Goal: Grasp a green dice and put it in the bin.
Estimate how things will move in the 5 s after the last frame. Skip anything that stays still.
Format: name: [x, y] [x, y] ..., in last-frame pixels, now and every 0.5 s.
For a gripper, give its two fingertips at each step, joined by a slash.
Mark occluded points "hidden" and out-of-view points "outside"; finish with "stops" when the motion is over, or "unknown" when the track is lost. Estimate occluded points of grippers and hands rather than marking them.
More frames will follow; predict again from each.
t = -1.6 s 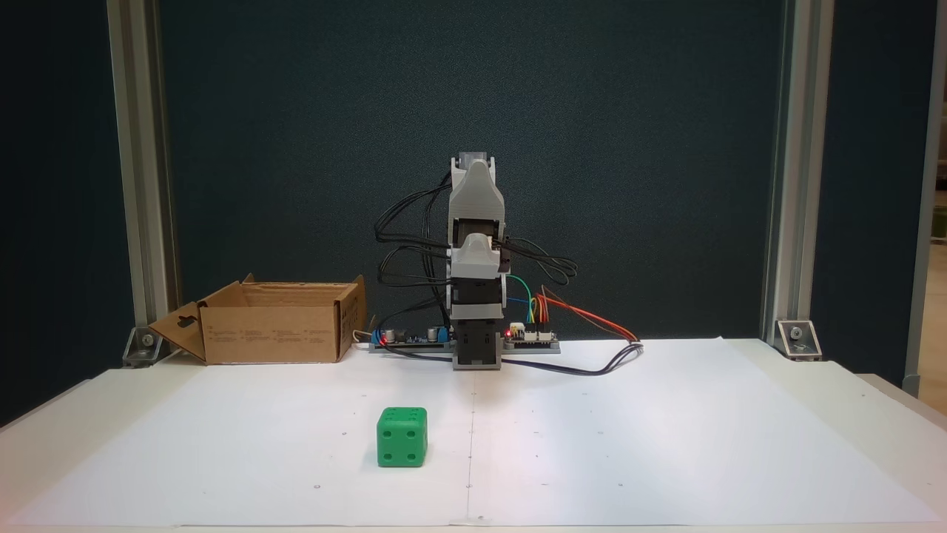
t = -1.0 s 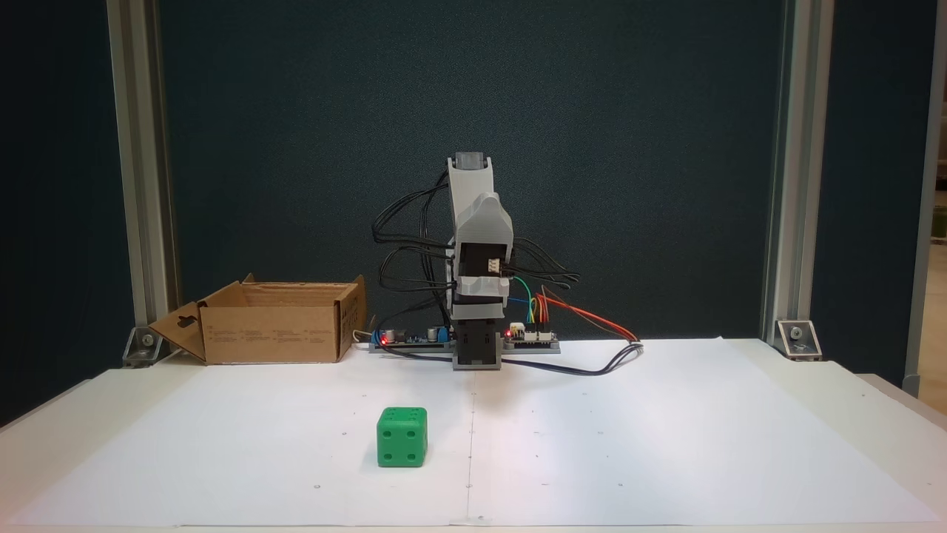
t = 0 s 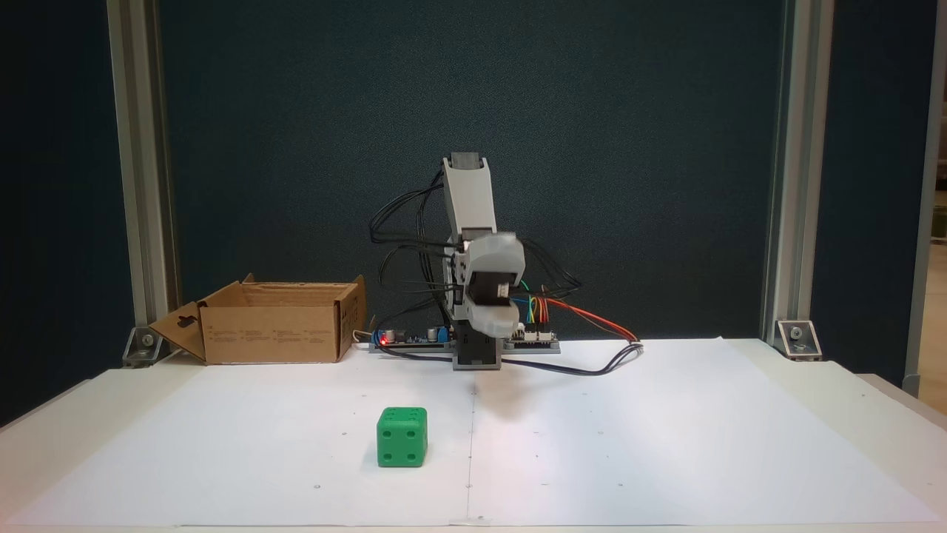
gripper: [516, 226]/[514, 290] [518, 176]/[517, 245] [460, 246]/[468, 279] [448, 282]/[450, 283] [416, 351]/[420, 335] [394, 396]/[404, 368] [402, 425]/[410, 393] [393, 433]/[413, 403] [385, 435]/[406, 411] [391, 445]/[407, 418] [395, 461]/[410, 430]

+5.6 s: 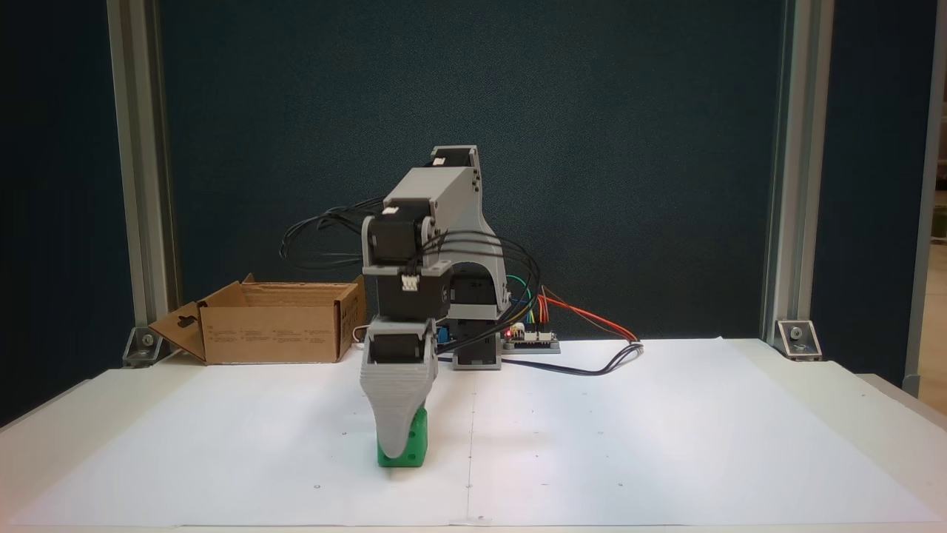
green dice: [402, 437] [402, 437] [402, 437] [402, 437] [420, 329] [367, 266] [265, 232] [262, 290] hidden hidden hidden
gripper: [396, 479]/[411, 443] [396, 494]/[409, 460] [391, 499]/[405, 465] [394, 488]/[401, 471] [419, 366]/[423, 359] [321, 301]/[341, 302] [228, 232]/[253, 241] [232, 292]/[255, 297] [193, 244]/[241, 263] [222, 178]/[276, 223] [436, 235]/[445, 284]

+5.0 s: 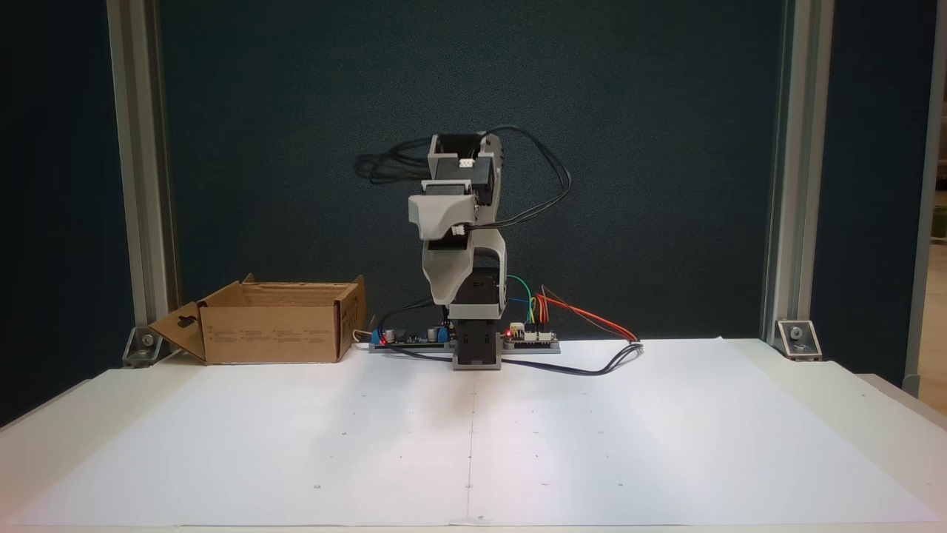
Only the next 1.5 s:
gripper: [436, 235]/[445, 284] [440, 238]/[445, 299] [445, 218]/[446, 285] [456, 193]/[454, 256]

